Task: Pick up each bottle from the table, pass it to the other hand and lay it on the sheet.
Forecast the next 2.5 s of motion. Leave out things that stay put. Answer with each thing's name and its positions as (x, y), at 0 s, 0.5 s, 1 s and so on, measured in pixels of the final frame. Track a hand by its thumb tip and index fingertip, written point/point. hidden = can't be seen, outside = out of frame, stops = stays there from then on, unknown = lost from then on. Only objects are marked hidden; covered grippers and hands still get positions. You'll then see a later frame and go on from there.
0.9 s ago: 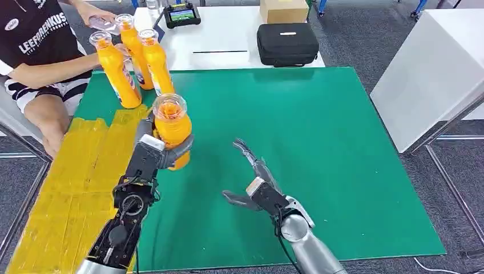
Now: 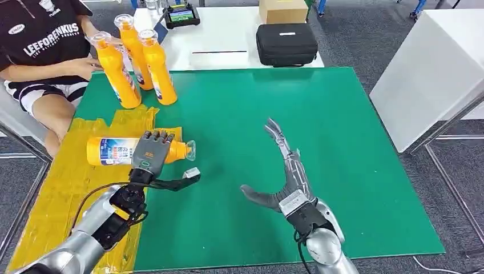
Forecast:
orange juice bottle: (139, 151) (137, 150) (134, 149) (120, 132) (87, 90) (85, 79)
left robot hand: (199, 176)/(172, 134) (194, 166)/(168, 124) (189, 155)/(165, 114) (185, 156)/(162, 114) (183, 174)/(162, 129) (186, 185)/(167, 137)
right robot hand: (241, 186)/(270, 119) (244, 186)/(273, 120) (246, 187)/(277, 121) (260, 188)/(296, 126) (293, 192)/(337, 136) (299, 195)/(344, 139)
human hand on the left: (98, 58)/(104, 67) (106, 80)/(104, 93) (113, 103)/(105, 120) (110, 110)/(103, 130) (89, 95)/(97, 116) (83, 92)/(93, 113)
human hand on the right: (118, 40)/(116, 51) (98, 49)/(92, 59) (78, 57)/(69, 67) (69, 62)/(58, 72) (74, 61)/(64, 71) (72, 59)/(63, 71)

